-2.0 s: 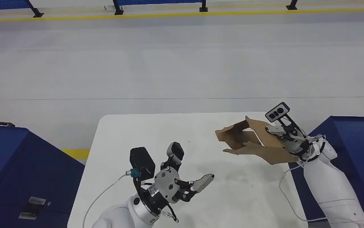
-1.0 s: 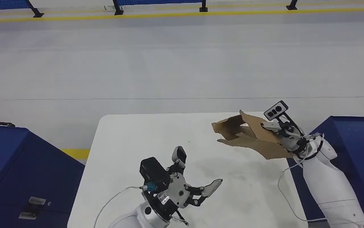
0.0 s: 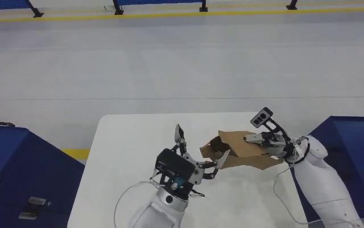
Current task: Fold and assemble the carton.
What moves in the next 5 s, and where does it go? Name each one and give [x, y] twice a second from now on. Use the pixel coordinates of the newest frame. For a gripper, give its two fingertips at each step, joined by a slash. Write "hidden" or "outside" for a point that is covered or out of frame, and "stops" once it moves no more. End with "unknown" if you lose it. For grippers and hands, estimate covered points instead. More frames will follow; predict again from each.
brown cardboard carton: [241, 150] [246, 149] [247, 152] [246, 154] [245, 156] [244, 158] [253, 141] [256, 128] [254, 128] [252, 131] [250, 135]
robot's left gripper: [184, 124]/[234, 153] [187, 123]/[238, 151] [190, 126]/[239, 155] [195, 130]/[242, 160] [195, 131]/[242, 162] [196, 133]/[242, 164] [184, 131]/[233, 162] [170, 129]/[223, 162] [176, 140]/[225, 158] [186, 137]/[230, 153] [174, 130]/[219, 146]
robot's right gripper: [243, 138]/[243, 139] [252, 137]/[251, 137] [250, 138]/[249, 139] [246, 141]/[246, 142] [244, 144]/[243, 145] [244, 145]/[244, 145] [257, 129]/[256, 130] [257, 112]/[256, 113] [247, 114]/[247, 114] [242, 122]/[241, 123] [247, 118]/[247, 118]

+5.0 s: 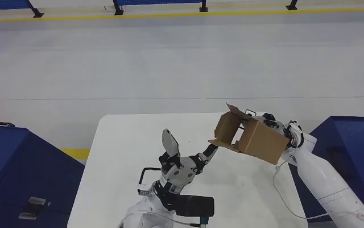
brown cardboard carton: [250, 135] [252, 137] [250, 141] [249, 144] [247, 146] [246, 147] [249, 144] [251, 141] [248, 145] [245, 148] [245, 147]
robot's left gripper: [174, 130]/[219, 146] [188, 128]/[231, 146] [192, 124]/[233, 145] [175, 118]/[226, 147] [170, 106]/[218, 134] [168, 107]/[214, 135] [162, 113]/[213, 139] [169, 119]/[218, 147] [183, 118]/[228, 151] [191, 117]/[231, 151] [185, 116]/[229, 149]
robot's right gripper: [247, 118]/[247, 118] [245, 121]/[245, 122] [245, 124]/[245, 125] [245, 126]/[245, 127] [244, 131]/[243, 132] [246, 131]/[245, 132] [250, 124]/[250, 124] [249, 123]/[249, 124] [244, 128]/[244, 129] [241, 132]/[241, 133] [244, 130]/[244, 130]

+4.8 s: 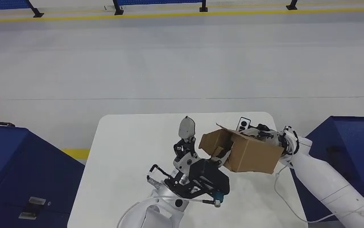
brown cardboard carton: [244, 149] [245, 145] [240, 142] [239, 138] [237, 143] [238, 144] [242, 142] [247, 140] [249, 139] stops
robot's left gripper: [192, 117]/[232, 152] [177, 113]/[227, 144] [169, 120]/[219, 140] [191, 137]/[229, 144] [178, 134]/[218, 135] [176, 138]/[215, 136] [184, 136]/[225, 138] [180, 123]/[219, 126] [189, 136]/[216, 120] [204, 131]/[228, 121] [203, 129]/[222, 122]
robot's right gripper: [241, 133]/[241, 134] [242, 128]/[241, 129] [244, 127]/[243, 128] [240, 128]/[240, 128] [236, 135]/[236, 135] [240, 135]/[240, 135] [244, 137]/[244, 137] [253, 126]/[253, 126] [250, 125]/[250, 126] stops

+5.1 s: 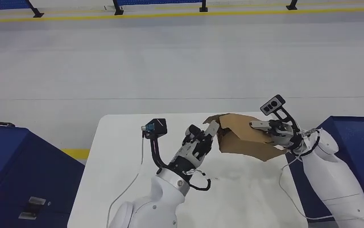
brown cardboard carton: [247, 136] [245, 135] [241, 138] [242, 136] [242, 138] [243, 137] [247, 136] [251, 141] [254, 146] [261, 152] [259, 151]
robot's left gripper: [201, 128]/[220, 121] [205, 125]/[223, 121] [210, 124]/[227, 120] [211, 123]/[223, 120] [215, 125]/[225, 123] [221, 125]/[229, 124] [217, 122]/[226, 120] [183, 115]/[191, 111] [207, 122]/[216, 121] [221, 144]/[231, 146] [221, 144]/[234, 147]
robot's right gripper: [249, 124]/[249, 124] [248, 124]/[248, 124] [245, 128]/[245, 128] [247, 126]/[247, 126] [245, 128]/[244, 128] [246, 127]/[245, 128] [252, 124]/[252, 124] [256, 126]/[255, 127] [252, 132]/[252, 132] stops

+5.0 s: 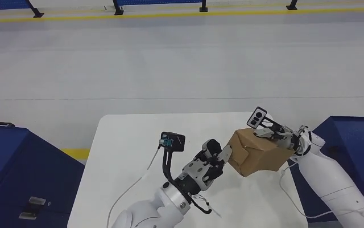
brown cardboard carton: [259, 151] [259, 151] [258, 153] [257, 154] [256, 156] [258, 154] [259, 153] [258, 154] [257, 156] stops
robot's left gripper: [221, 144]/[234, 147] [221, 144]/[238, 149] [218, 138]/[228, 142] [223, 142]/[223, 142] [219, 131]/[220, 132] [205, 134]/[206, 135] [208, 137]/[227, 151] [217, 145]/[238, 160] [216, 144]/[237, 158] [214, 142]/[248, 164] [211, 142]/[246, 165]
robot's right gripper: [254, 134]/[253, 134] [254, 133]/[254, 134] [254, 133]/[254, 134] [253, 136]/[253, 137] [252, 138]/[252, 138] [255, 133]/[254, 133] [253, 137]/[253, 138] [252, 138]/[252, 139] [250, 140]/[249, 141] stops

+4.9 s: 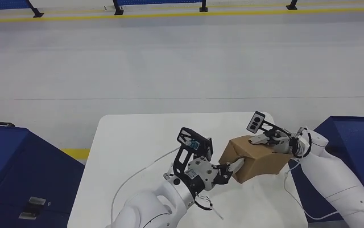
robot's left gripper: [214, 142]/[248, 164] [205, 141]/[237, 163] [183, 129]/[213, 151] [183, 129]/[214, 147] [193, 135]/[224, 154] [206, 138]/[237, 157] [210, 135]/[242, 154] [202, 137]/[238, 157] [204, 144]/[239, 165] [209, 140]/[242, 160] [209, 138]/[243, 158]

